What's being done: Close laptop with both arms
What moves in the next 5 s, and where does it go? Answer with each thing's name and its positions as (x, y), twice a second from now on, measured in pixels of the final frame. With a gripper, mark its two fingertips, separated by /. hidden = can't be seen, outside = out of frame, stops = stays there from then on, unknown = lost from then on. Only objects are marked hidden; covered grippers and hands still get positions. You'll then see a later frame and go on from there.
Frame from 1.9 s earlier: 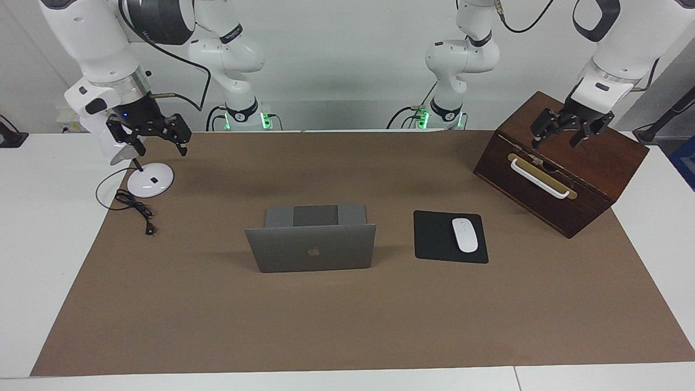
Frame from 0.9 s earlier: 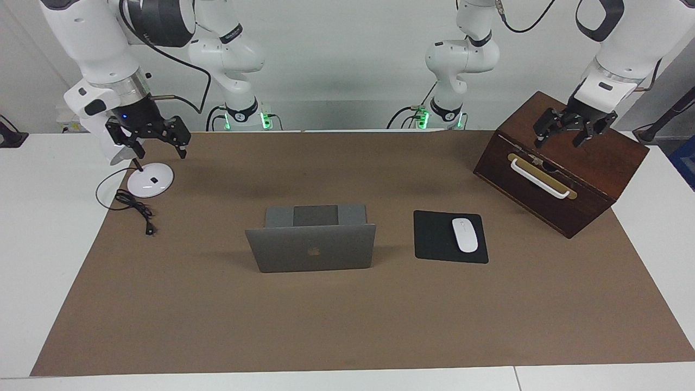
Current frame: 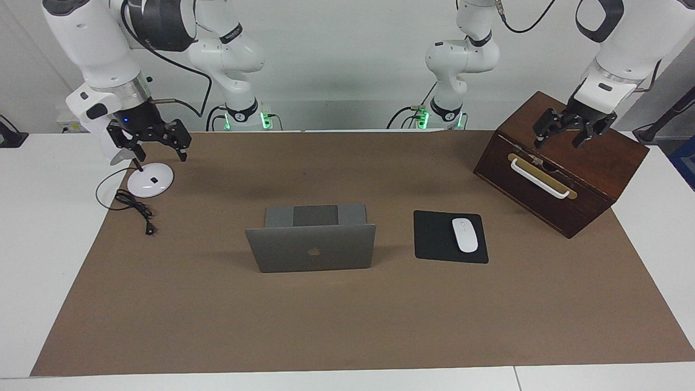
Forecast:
robot's left gripper: (540, 145)/(575, 144) (540, 147)/(570, 145) (555, 151)/(555, 151) (559, 155)/(560, 155) (565, 163)/(566, 163) (548, 174)/(549, 174) (499, 184)/(499, 184) (461, 182)/(461, 182) (426, 179)/(427, 179) (403, 188)/(403, 188) (391, 200)/(392, 200)
robot's right gripper: (145, 159)/(183, 159) (141, 159)/(180, 159) (140, 160)/(178, 161) (136, 168)/(175, 169) (117, 202)/(158, 202) (144, 220)/(184, 220) (172, 224)/(187, 223) (210, 222)/(210, 222) (303, 194)/(304, 194) (304, 210)/(304, 210) (303, 230)/(303, 229)

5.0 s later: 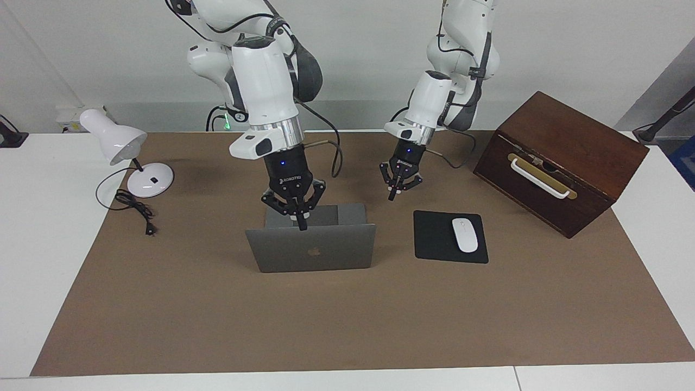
robot's left gripper: (391, 200)/(391, 200) (380, 206)/(380, 206) (370, 212)/(370, 212) (363, 216)/(363, 216) stops
robot's right gripper: (303, 230)/(303, 229) (297, 236)/(298, 236) (292, 244)/(292, 244) (291, 249)/(292, 249) (292, 250)/(292, 250) (294, 243)/(295, 243) (296, 234)/(296, 234) (300, 226)/(301, 226) (304, 227)/(304, 227) stops

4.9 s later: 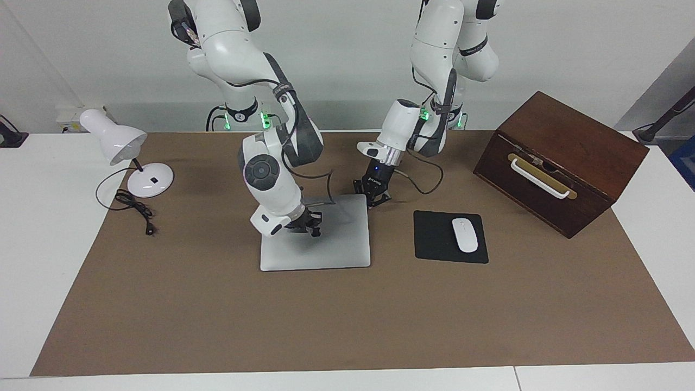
robot's left gripper: (362, 216)/(362, 216) (362, 215)/(362, 216) (362, 216)/(362, 216) (362, 216)/(362, 216) (363, 215)/(363, 216) (366, 205)/(367, 205) (384, 179)/(384, 179) (423, 142)/(424, 142) (477, 128)/(477, 128) (536, 124)/(536, 124) (546, 127)/(575, 130)
robot's right gripper: (306, 230)/(306, 230) (305, 227)/(305, 227) (295, 221)/(295, 221) (246, 222)/(247, 222) (182, 192)/(197, 190) (146, 165)/(187, 162) (137, 162)/(177, 160) stops

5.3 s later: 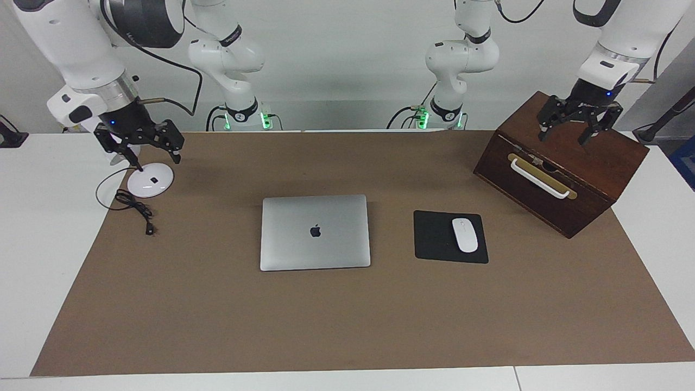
robot's left gripper: (544, 138)/(581, 141) (539, 143)/(575, 146) (538, 143)/(574, 145) (537, 145)/(570, 144) (535, 146)/(568, 145) (537, 141)/(571, 140) (530, 136)/(563, 135) stops
robot's right gripper: (136, 163)/(177, 162) (134, 163)/(174, 162) (134, 163)/(174, 162) (134, 163)/(174, 162) (134, 163)/(174, 162) (137, 161)/(177, 160) (145, 153)/(183, 152) (153, 146)/(190, 144) (155, 152)/(193, 149) (149, 155)/(187, 153) (148, 155)/(186, 153)

